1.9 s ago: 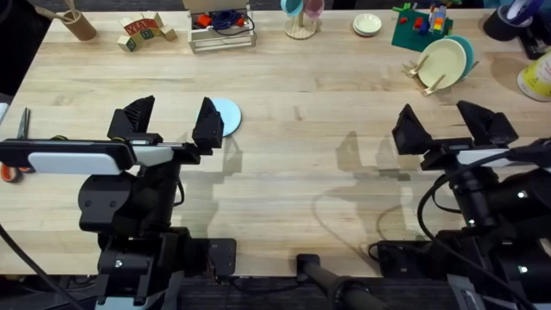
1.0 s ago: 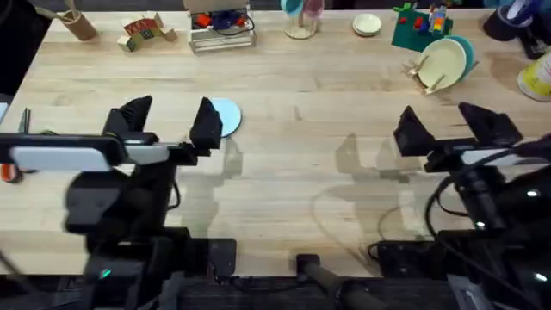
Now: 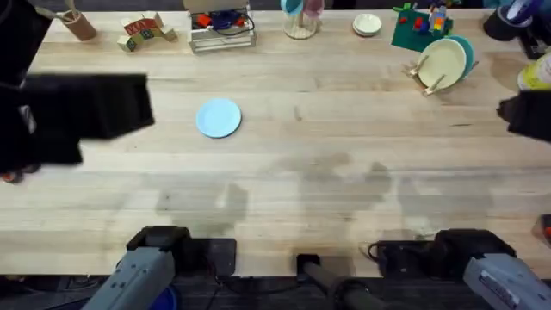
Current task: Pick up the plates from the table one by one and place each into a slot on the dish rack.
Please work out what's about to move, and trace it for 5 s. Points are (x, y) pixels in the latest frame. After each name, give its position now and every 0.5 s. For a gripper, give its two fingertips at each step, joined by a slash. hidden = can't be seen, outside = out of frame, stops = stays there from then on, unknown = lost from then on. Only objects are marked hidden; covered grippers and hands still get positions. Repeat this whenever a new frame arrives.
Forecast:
robot's left gripper: (47, 90)/(138, 91) (120, 70)/(187, 65) (156, 68)/(157, 68) (168, 66)/(168, 66) (173, 43)/(173, 43) (194, 73)/(194, 73) (202, 85)/(202, 85) (207, 93)/(207, 93) (212, 104)/(212, 104) (216, 106)/(216, 106) (216, 107)/(216, 107)
robot's right gripper: (510, 104)/outside (479, 89)/(549, 84) stops

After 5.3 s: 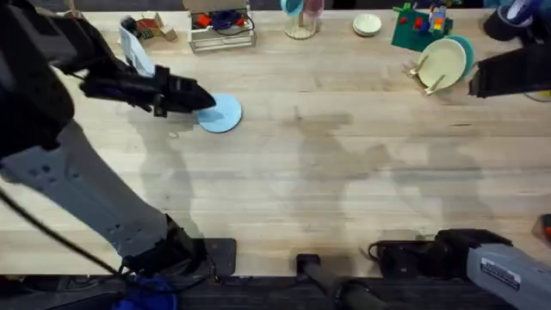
robot's left gripper: (213, 100)/(213, 100) (192, 94)/(192, 94) (188, 94)/(188, 94) (198, 91)/(198, 91) (205, 109)/(205, 109) stops
robot's right gripper: (479, 88)/outside (479, 88)/outside (479, 88)/outside (471, 88)/(540, 83) (471, 88)/(540, 83) (471, 88)/(540, 83) (471, 88)/(540, 83) (471, 88)/(540, 83) (440, 75)/(496, 77) (401, 66)/(448, 75) (328, 58)/(369, 64)

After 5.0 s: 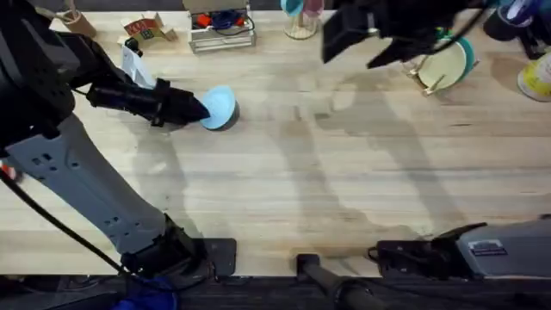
light blue plate: (217, 108) (217, 108) (217, 108) (217, 108) (217, 108) (217, 108) (215, 107) (214, 107) (218, 109) (247, 92) (298, 68)
robot's left gripper: (206, 113)/(206, 113) (206, 113)/(206, 113) (206, 113)/(206, 113) (206, 113)/(206, 113) (206, 113)/(206, 113) (206, 113)/(206, 113) (206, 113)/(206, 113) (205, 112)/(205, 112) (200, 114)/(200, 114) (173, 94)/(173, 94) (149, 84)/(149, 84)
robot's right gripper: (328, 58)/(369, 64) (272, 70)/(310, 74) (240, 77)/(277, 83) (222, 86)/(259, 92) (207, 100)/(243, 106) (207, 101)/(241, 111) (224, 106)/(228, 107) (224, 106)/(224, 106) (227, 108)/(227, 108) (255, 91)/(255, 91) (307, 59)/(307, 59)

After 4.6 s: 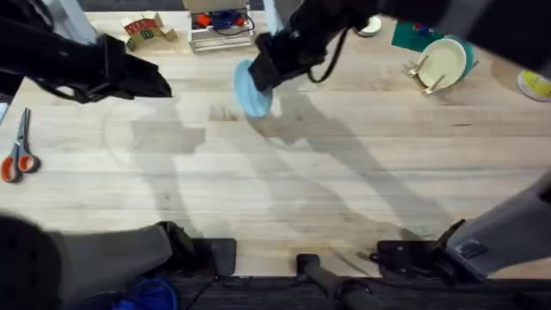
light blue plate: (253, 89) (309, 63) (365, 36) (433, 11) (520, 1) (541, 3) (547, 6) (549, 9) hidden (549, 0) (544, 0)
robot's left gripper: (167, 90)/(167, 90) (145, 84)/(145, 84) (143, 90)/(144, 90) (120, 90)/(170, 90) (116, 89)/(172, 88) stops
robot's right gripper: (263, 86)/(263, 86) (319, 51)/(319, 51) (354, 37)/(354, 37) (462, 0)/(462, 0) outside outside outside outside outside outside outside

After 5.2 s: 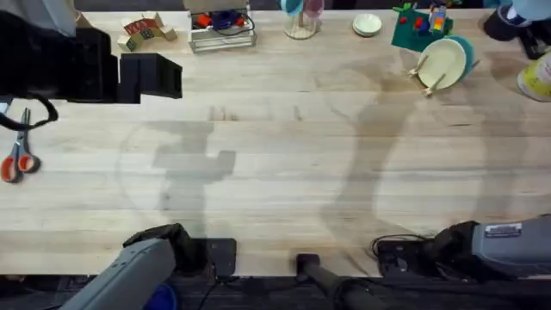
light blue plate: (541, 0) (541, 0) (534, 0) (519, 12) (504, 23) (493, 33) (482, 43) (472, 51) stops
robot's right gripper: outside outside outside (536, 9)/(536, 9) (522, 20)/(522, 20) (503, 32)/(503, 32) (493, 41)/(493, 41) (483, 51)/(483, 51) (479, 52)/(486, 50) (490, 35)/(512, 28) outside

